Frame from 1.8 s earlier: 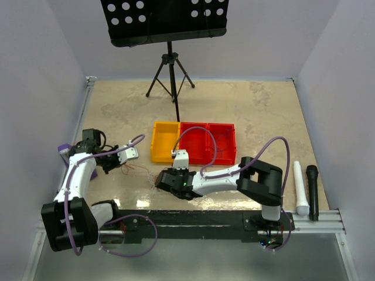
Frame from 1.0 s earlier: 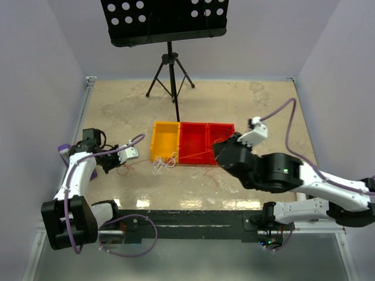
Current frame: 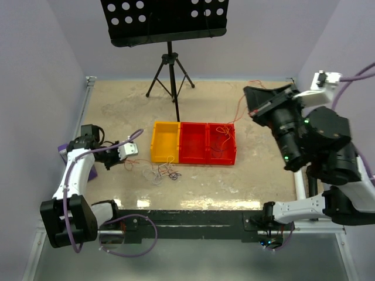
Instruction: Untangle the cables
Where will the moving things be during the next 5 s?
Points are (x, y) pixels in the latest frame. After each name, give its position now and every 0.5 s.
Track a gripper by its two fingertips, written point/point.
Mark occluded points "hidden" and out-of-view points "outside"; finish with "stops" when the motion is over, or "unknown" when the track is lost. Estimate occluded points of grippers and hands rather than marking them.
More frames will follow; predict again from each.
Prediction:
orange cable: (233, 119) (210, 119) (191, 120) (189, 120) (182, 118) (184, 127) (193, 127) (205, 123) (199, 134) (192, 140) (192, 145)
robot's left gripper: (124, 161)/(124, 162) (131, 159)/(131, 159) (133, 160)/(133, 160) stops
robot's right gripper: (243, 87)/(243, 87) (190, 80)/(190, 80) (191, 91)/(191, 91) (188, 93)/(188, 93) (178, 90)/(178, 90) (185, 100)/(185, 100) (202, 100)/(202, 100) (215, 97)/(215, 97) (200, 109)/(200, 109) (194, 119)/(194, 119) (192, 135)/(192, 135)

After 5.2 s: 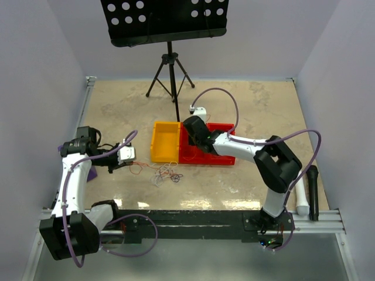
robot's right gripper: (193, 137)/(193, 137) (191, 141)/(194, 140) (187, 125)/(198, 125) (202, 112)/(214, 113) (200, 116)/(211, 117) (194, 117)/(204, 118) (192, 125)/(200, 126) (193, 126)/(199, 127) (194, 127)/(200, 128) (194, 130)/(199, 131) (196, 129)/(198, 130)

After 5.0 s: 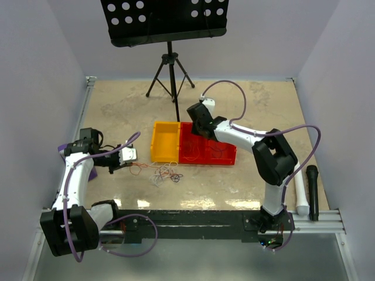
orange cable: (192, 149) (194, 150) (189, 160) (189, 160) (194, 154) (195, 152) stops
robot's right gripper: (195, 129)/(198, 130) (198, 129)/(198, 129) (185, 146)/(185, 146) (188, 146)/(188, 146) (190, 137)/(190, 137) (191, 138)/(192, 138) (189, 130)/(197, 130) (190, 119)/(198, 119) (194, 117)/(202, 118) (198, 121)/(200, 122) (195, 130)/(198, 130)

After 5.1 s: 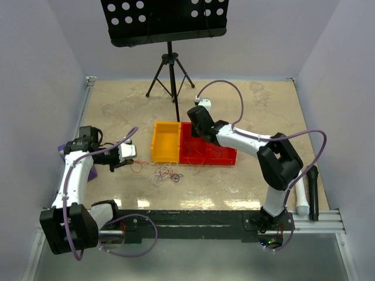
white cable: (163, 173) (163, 173) (162, 174) (162, 174) (165, 173) (163, 171) (165, 164) (172, 155) (171, 156) (175, 151) (184, 137)
orange cable: (152, 167) (152, 166) (153, 164) (154, 164) (156, 165) (156, 176) (157, 182) (167, 172) (165, 179) (167, 177) (180, 172)
dark purple cable: (175, 177) (175, 177) (175, 177) (175, 177) (177, 178) (176, 179) (176, 179) (180, 178) (175, 183) (180, 180) (184, 167)
robot's left gripper: (133, 162)/(133, 162) (135, 155)/(135, 155) (138, 153)/(138, 153) (137, 153)/(138, 153) (140, 155)/(140, 155) (141, 156)/(141, 159) (141, 160)/(142, 167) (154, 157)/(153, 175) (165, 154)/(162, 174) (167, 164)/(166, 171) (165, 167)/(165, 167)
robot's right gripper: (194, 130)/(197, 130) (184, 129)/(196, 127) (158, 146)/(167, 138) (155, 156)/(158, 153) (168, 154)/(168, 154) (177, 153)/(177, 153) (174, 136)/(174, 136) (176, 113)/(176, 113) (174, 108)/(174, 108) (183, 89)/(183, 89) (193, 79)/(193, 79)

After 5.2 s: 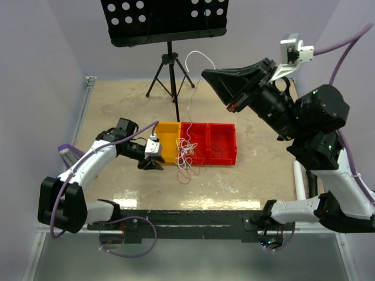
white cable: (188, 130) (194, 133) (176, 121) (177, 123) (179, 125) (178, 128) (185, 121) (213, 107) (245, 102) (212, 101) (195, 101)
orange cable: (186, 170) (200, 180) (176, 169) (184, 175) (184, 172) (179, 176) (174, 171) (178, 166) (187, 174) stops
dark purple cable: (185, 161) (198, 163) (175, 153) (175, 152) (180, 154) (179, 160) (169, 164) (157, 168) (156, 174) stops
robot's left gripper: (165, 161)/(164, 169) (175, 155)/(170, 174) (175, 164)/(166, 183) (174, 137)/(166, 161) (170, 135)/(165, 154) (167, 147)/(167, 147) (163, 164)/(163, 164) (152, 169)/(152, 169) (144, 172)/(144, 173) (159, 142)/(157, 166) (172, 144)/(167, 167)
robot's right gripper: (204, 70)/(204, 70) (191, 65)/(191, 65) (184, 38)/(184, 38) (176, 40)/(176, 40) (178, 45)/(178, 45) (165, 49)/(165, 49) (202, 31)/(202, 31) (262, 11)/(262, 11) (315, 4)/(315, 4) (226, 24)/(226, 24) (216, 24)/(216, 24)

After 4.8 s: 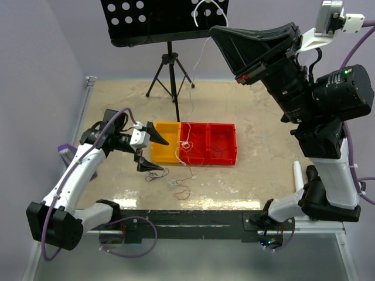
white cable: (192, 98) (194, 102) (187, 102) (195, 102) (214, 102) (238, 103) (292, 106) (246, 109) (175, 86) (154, 79) (165, 71)
orange cable: (184, 176) (185, 175) (182, 175) (179, 177) (177, 180) (175, 183) (179, 185) (180, 186) (181, 187) stops
robot's left gripper: (169, 144)/(164, 168) (178, 152)/(170, 175) (186, 156)/(175, 176) (180, 168)/(180, 168) (171, 177)/(171, 177) (159, 173)/(159, 173) (147, 178)/(147, 178) (152, 173)/(152, 173) (155, 176)/(155, 176) (154, 178)/(154, 178) (154, 178)/(154, 178)
robot's right gripper: (214, 26)/(214, 26) (216, 19)/(216, 19) (194, 23)/(194, 23) (199, 26)/(199, 26) (244, 14)/(244, 14) (305, 15)/(305, 15) outside outside (188, 21)/(188, 21) (157, 34)/(157, 34) (165, 36)/(165, 36)

